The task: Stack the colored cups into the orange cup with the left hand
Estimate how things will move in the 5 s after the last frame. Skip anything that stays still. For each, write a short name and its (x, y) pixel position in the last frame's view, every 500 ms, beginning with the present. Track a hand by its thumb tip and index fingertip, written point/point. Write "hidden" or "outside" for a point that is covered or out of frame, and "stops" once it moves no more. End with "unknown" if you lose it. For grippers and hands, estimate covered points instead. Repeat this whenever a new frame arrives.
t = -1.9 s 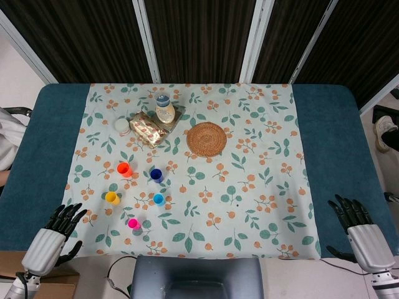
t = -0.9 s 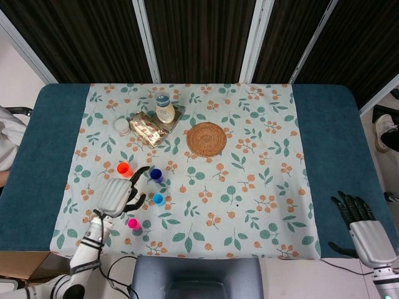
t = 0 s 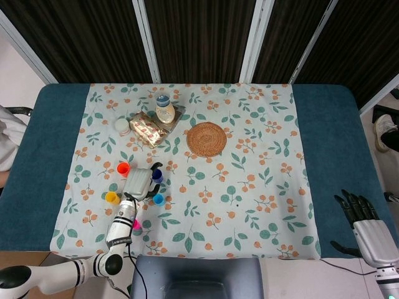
dark blue cup: (157, 176) (156, 176) (146, 164) (132, 165) (123, 166) (124, 168) stops
yellow cup: (112, 198) (112, 198) hidden hidden (112, 198) (112, 198) (112, 198) (111, 197) (115, 179) (124, 163) (122, 165)
left robot hand: (158, 184)/(162, 165) (156, 183)/(158, 169) (146, 170)/(148, 156) (132, 171)/(134, 157) (123, 174)/(125, 159) (121, 194)/(125, 170) (117, 205)/(121, 182) (112, 203)/(116, 189) (116, 185)/(119, 173) (125, 170)/(128, 156) (122, 171)/(125, 159)

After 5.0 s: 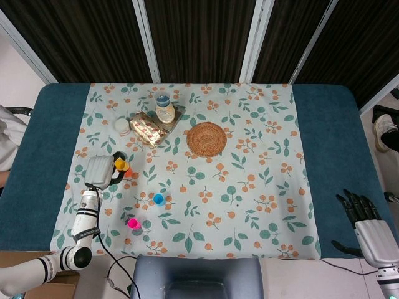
light blue cup: (159, 200) (159, 200) (159, 200) (159, 200) (159, 200) (156, 192) (125, 167) (120, 166) (123, 167) stops
left robot hand: (122, 171)/(125, 159) (130, 178)/(131, 151) (150, 202)/(156, 172) (159, 208)/(166, 186) (158, 205)/(163, 193) (155, 197)/(159, 186) (125, 173)/(127, 161) (120, 171)/(121, 159) (128, 177)/(128, 151) (131, 217)/(136, 184) (127, 241)/(132, 210)

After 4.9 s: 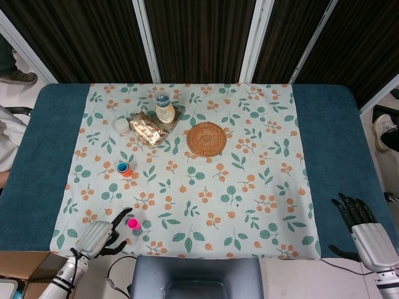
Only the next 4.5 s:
pink cup: (134, 224) (134, 224) (134, 224) (133, 223) (125, 200) (118, 172) (119, 166) (121, 167) stops
left robot hand: (126, 242)/(132, 209) (130, 236)/(136, 214) (134, 233)/(139, 218) (135, 230)/(139, 219) (127, 205)/(129, 194) (120, 178)/(121, 167) (122, 171)/(123, 160) (113, 189)/(113, 173) (94, 218)/(96, 193) (80, 241)/(82, 209)

